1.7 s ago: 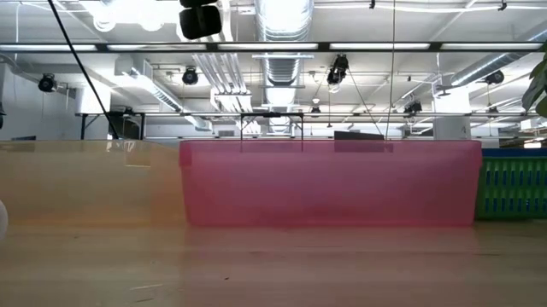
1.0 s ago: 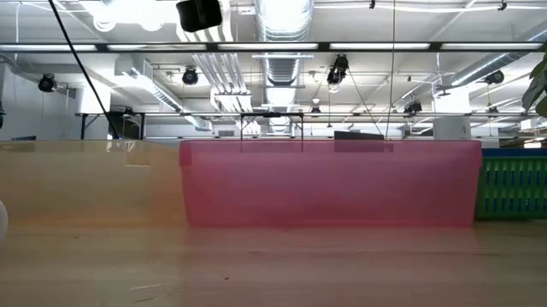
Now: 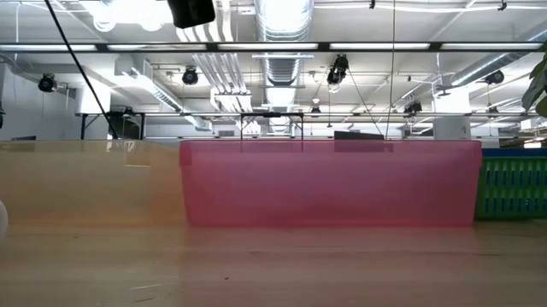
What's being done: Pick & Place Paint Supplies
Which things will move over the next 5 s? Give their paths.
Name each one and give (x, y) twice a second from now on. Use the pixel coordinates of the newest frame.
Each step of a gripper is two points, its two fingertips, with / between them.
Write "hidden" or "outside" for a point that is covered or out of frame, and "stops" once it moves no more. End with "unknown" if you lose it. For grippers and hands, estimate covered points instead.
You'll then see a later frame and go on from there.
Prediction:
red paint bottle: hidden (362, 48) (422, 77) (439, 107) (417, 132) (419, 144) (424, 133) (441, 136) (461, 143) (474, 153) (471, 165)
robot's left gripper: outside (172, 19)/outside (174, 45)/(167, 1) (182, 45)/(176, 3) (185, 49)/(182, 8) stops
robot's right gripper: outside (350, 10)/(344, 21) (430, 62)/(425, 70) (467, 95)/(465, 101) (428, 108)/(428, 111) (422, 122)/(422, 125) (421, 114)/(422, 117) (477, 79)/(477, 85) (479, 107)/(476, 111) (482, 129)/(479, 132) (484, 143)/(480, 145)

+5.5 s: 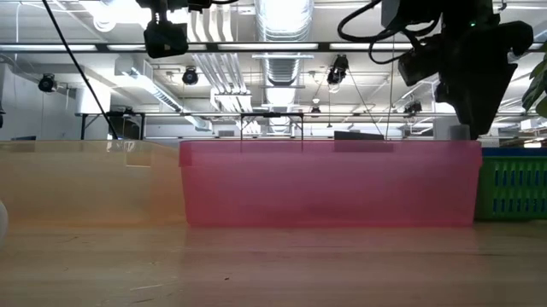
orange paint bottle with black bands: (1, 220) (1, 220) (1, 220) (1, 220) (1, 220) (1, 220) (1, 220) (3, 219) (13, 214) (3, 200) hidden
robot's left gripper: (184, 49)/(182, 7) (183, 48)/(181, 6) (180, 47)/(178, 3) outside outside outside outside/(8, 107) outside outside outside outside
robot's right gripper: (480, 136)/(471, 141) (463, 97)/(459, 110) (353, 66)/(347, 76) (340, 35)/(337, 50) (352, 4)/(348, 24) outside outside outside outside outside outside

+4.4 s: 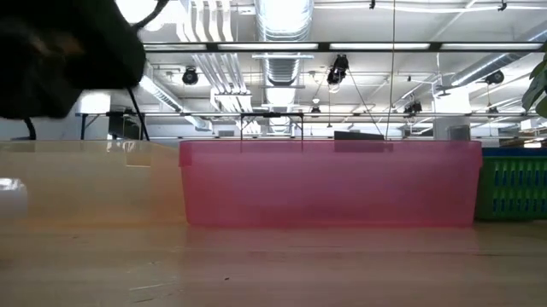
orange paint bottle with black bands: (3, 200) hidden hidden hidden hidden hidden hidden hidden (309, 15) (360, 51) (406, 84)
robot's left gripper: outside outside outside outside outside outside outside outside (142, 22)/outside (136, 69)/(157, 51) (142, 73)/(162, 53)
robot's right gripper: outside outside outside outside outside outside outside outside outside (346, 31)/(350, 40) (428, 51)/(437, 57)

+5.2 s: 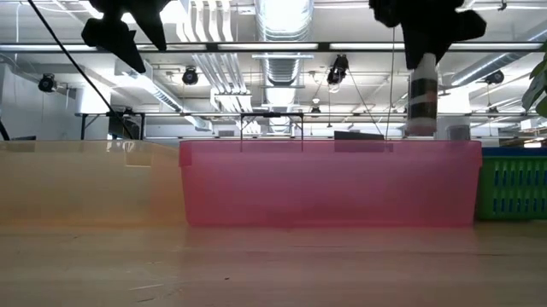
orange paint bottle with black bands: (422, 96) (429, 128) (434, 154) (433, 157) (432, 160) (431, 163) stops
robot's left gripper: (144, 73)/(164, 51) (148, 71)/(170, 47) (151, 70)/(173, 45) (151, 70)/(174, 45) (152, 69)/(175, 43) (153, 69)/(176, 43) (153, 69)/(177, 43) (154, 69)/(175, 43) (175, 61)/(190, 26) (250, 105)/(274, 83) (300, 153)/(312, 152)
robot's right gripper: (413, 70)/(421, 74) (425, 102)/(432, 104) (424, 130)/(431, 131) (419, 134)/(426, 135) (417, 134)/(424, 135) (417, 133)/(423, 135) (413, 132)/(423, 135) (357, 80)/(366, 86) (345, 90)/(352, 100) (352, 86)/(361, 97) (365, 47)/(372, 60)

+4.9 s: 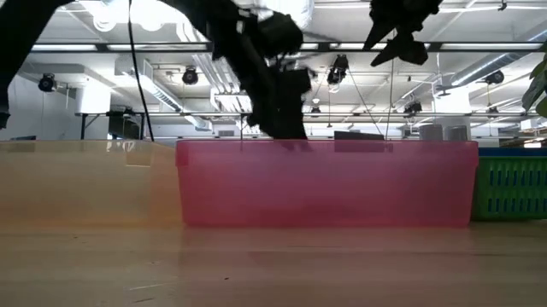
yellow paint bottle with black bands: hidden hidden hidden hidden hidden hidden (322, 12) (309, 2) hidden hidden (301, 0)
robot's left gripper: (294, 145)/(305, 142) (308, 172)/(324, 172) (305, 185)/(322, 186) (297, 195)/(313, 195) (301, 195)/(310, 195) (313, 161)/(318, 155) (301, 30)/(298, 13) (294, 7)/outside outside stops
robot's right gripper: (363, 53)/(370, 66) (372, 32)/(379, 46) (373, 31)/(379, 45) (371, 29)/(376, 43) (371, 29)/(376, 43) (377, 17)/(376, 33) outside outside outside outside outside

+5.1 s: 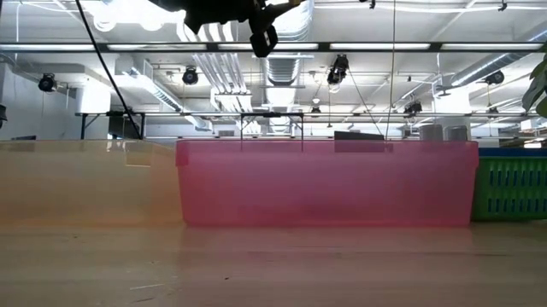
yellow paint bottle with black bands: (301, 0) (301, 0) (325, 1) (403, 4) (452, 30) (462, 68) (472, 107) (473, 134) (469, 151) (468, 156) (466, 159)
robot's left gripper: outside outside (293, 38)/outside (270, 52)/(264, 14) (247, 49)/(251, 20) (241, 46)/(244, 15) (237, 49)/(239, 17) stops
robot's right gripper: outside outside outside outside outside/(468, 9) (467, 20)/(469, 32) (460, 81)/(464, 88) (457, 115)/(462, 119) (457, 128)/(461, 132) (453, 126)/(459, 132) (417, 102)/(426, 111)

